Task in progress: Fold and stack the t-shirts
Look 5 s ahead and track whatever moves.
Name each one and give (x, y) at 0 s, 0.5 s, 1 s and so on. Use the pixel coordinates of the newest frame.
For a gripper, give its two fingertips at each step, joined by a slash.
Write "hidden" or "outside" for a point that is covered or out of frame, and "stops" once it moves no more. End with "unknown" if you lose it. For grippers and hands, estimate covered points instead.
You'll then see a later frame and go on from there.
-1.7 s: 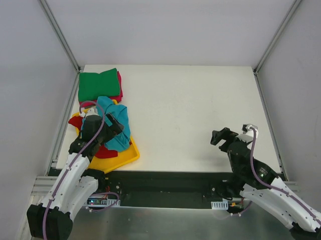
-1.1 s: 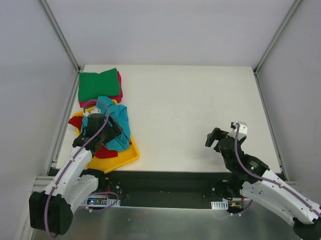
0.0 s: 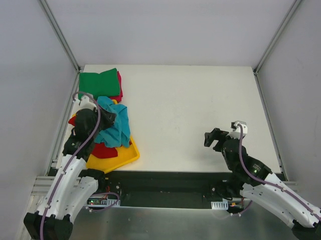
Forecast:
teal t-shirt: (111, 123) (135, 111) (159, 98) (172, 105) (175, 121) (175, 121) (175, 119) (187, 109) (194, 107) (191, 117) (188, 128)
robot's left gripper: (114, 113)/(115, 113) (103, 53)/(104, 53) (160, 28)/(160, 28) (160, 101)/(161, 101) (146, 126)/(147, 126) (143, 128)/(144, 128) (141, 127)/(142, 127) (128, 95)/(128, 95) (106, 80)/(106, 80) (153, 51)/(154, 51) (145, 72)/(162, 73)
robot's right gripper: (206, 133)/(223, 136) (206, 133)/(224, 134) (208, 133)/(225, 134) (208, 136)/(226, 136) (203, 119)/(220, 122) (188, 92)/(203, 92) (199, 99)/(199, 99) (242, 72)/(242, 72) (300, 90)/(300, 90) (261, 95)/(262, 95) (236, 94)/(254, 98)

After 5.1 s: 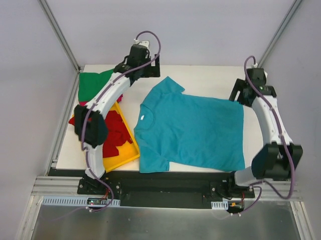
teal t-shirt: (188, 129) (188, 129) (188, 129) (190, 117) (192, 109) stops
robot's left gripper: (142, 73)/(159, 73) (146, 111)/(162, 110) (149, 110)/(164, 108) (153, 99)/(167, 95) (151, 92)/(165, 88) (149, 110)/(165, 109) (151, 150)/(164, 153) (156, 152)/(165, 154) (161, 152)/(161, 153) (155, 151)/(155, 152) (157, 151)/(158, 151)
robot's right gripper: (235, 101)/(253, 106) (221, 132)/(237, 138) (220, 125)/(235, 131) (221, 110)/(236, 116) (223, 98)/(237, 104) (232, 123)/(248, 131) (233, 133)/(249, 143) (232, 134)/(248, 143) (235, 135)/(250, 145) (240, 140)/(253, 154) (237, 140)/(244, 149)

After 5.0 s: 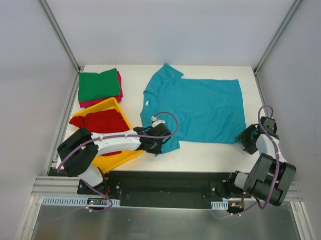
teal t-shirt: (191, 109) (191, 109) (192, 110) (194, 116) (196, 114) (198, 110) (199, 108) (199, 107) (199, 107) (199, 109) (197, 118)
robot's left gripper: (157, 151)/(158, 151) (158, 152)/(158, 152) (157, 151)/(158, 151) (157, 155)/(158, 155) (164, 135)/(165, 135) (165, 114)/(166, 114) (167, 102)/(167, 102) (160, 96)/(170, 97) (156, 105)/(172, 106) (154, 125)/(169, 124) (152, 146)/(169, 147)
robot's right gripper: (237, 140)/(244, 148) (240, 136)/(243, 140) (241, 141)/(241, 141) (246, 146)/(246, 146) (246, 141)/(246, 141) (247, 127)/(247, 127) (249, 122)/(249, 122) (245, 116)/(253, 122) (236, 113)/(250, 124) (226, 122)/(239, 132) (233, 136)/(245, 147)

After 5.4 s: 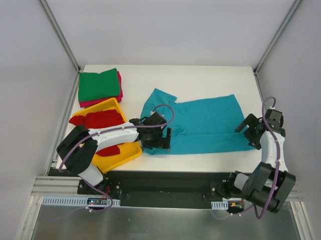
robot's left gripper: (153, 148)/(170, 149) (164, 134)/(180, 135) (165, 132)/(181, 132) (159, 112)/(175, 109) (150, 95)/(166, 92) (151, 83)/(164, 81) (155, 87)/(159, 87) (157, 89)/(157, 88) (156, 91)/(156, 91) (158, 95)/(158, 95) (160, 95)/(160, 95)
robot's right gripper: (236, 131)/(249, 143) (224, 128)/(236, 137) (222, 129)/(234, 138) (222, 129)/(235, 139) (225, 123)/(238, 132) (230, 97)/(244, 106) (230, 100)/(245, 108) (231, 91)/(244, 100) (228, 82)/(241, 89) (229, 93)/(237, 96) (233, 96)/(233, 96)

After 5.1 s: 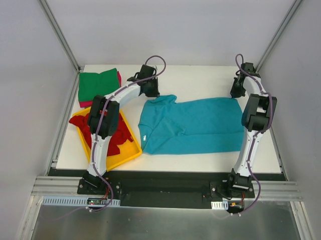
teal t-shirt: (194, 127) (194, 128) (195, 131) (195, 134) (195, 136) (195, 136) (199, 133) (197, 128) (190, 125) (187, 122) (186, 121)
robot's left gripper: (159, 96)/(160, 96) (157, 103)/(158, 103) (153, 116)/(153, 116) (150, 125)/(150, 125) (149, 133)/(150, 133) (150, 132)/(165, 133) (157, 130)/(172, 126) (177, 91)/(189, 84) (181, 83)/(190, 74) (177, 78)/(186, 70) (180, 76)/(192, 71)
robot's right gripper: (233, 97)/(233, 97) (235, 100)/(235, 100) (239, 104)/(239, 104) (241, 112)/(241, 112) (242, 119)/(243, 120) (233, 110)/(248, 119) (220, 121)/(233, 129) (205, 135)/(217, 143) (184, 154)/(197, 158) (176, 165)/(189, 161) (200, 148)/(218, 149)

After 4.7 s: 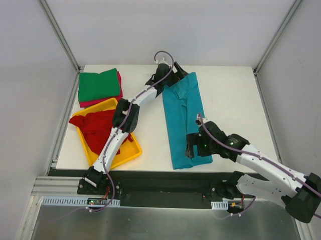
teal t-shirt: (186, 121) (186, 121) (186, 121) (186, 121) (186, 121) (186, 121) (186, 118) (186, 106) (186, 104) stops
robot's left gripper: (177, 80)/(188, 73) (175, 103)/(190, 102) (165, 157)/(178, 159) (172, 164)/(180, 165) (176, 165)/(176, 165) (172, 163)/(172, 163) (174, 153)/(175, 153) (173, 123)/(173, 123) (171, 111)/(171, 111) (169, 110)/(170, 110) (161, 106)/(176, 105)
robot's right gripper: (186, 154)/(202, 151) (204, 149)/(221, 151) (203, 154)/(216, 157) (205, 157)/(215, 159) (207, 159)/(208, 159) (209, 160)/(209, 160) (206, 153)/(206, 153) (204, 123)/(204, 124) (202, 108)/(202, 108) (200, 106)/(200, 106) (193, 98)/(208, 102)

